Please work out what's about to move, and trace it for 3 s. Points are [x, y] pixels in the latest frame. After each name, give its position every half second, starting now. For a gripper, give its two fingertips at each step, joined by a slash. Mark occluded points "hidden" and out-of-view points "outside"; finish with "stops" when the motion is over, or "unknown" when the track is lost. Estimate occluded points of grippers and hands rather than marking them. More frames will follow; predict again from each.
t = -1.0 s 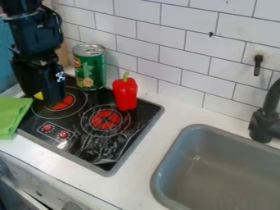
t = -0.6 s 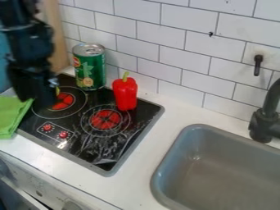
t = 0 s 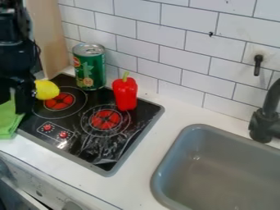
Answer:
green cloth: [5, 116] [5, 116] [4, 116] [10, 119] [31, 131] [56, 145] [80, 159]
black robot gripper: [24, 114]/[2, 104] [9, 111]/[0, 102] [4, 119]/[0, 110] [8, 128]/[0, 119] [38, 143]/[24, 133] [74, 160]/[54, 148] [110, 176]/[83, 163]

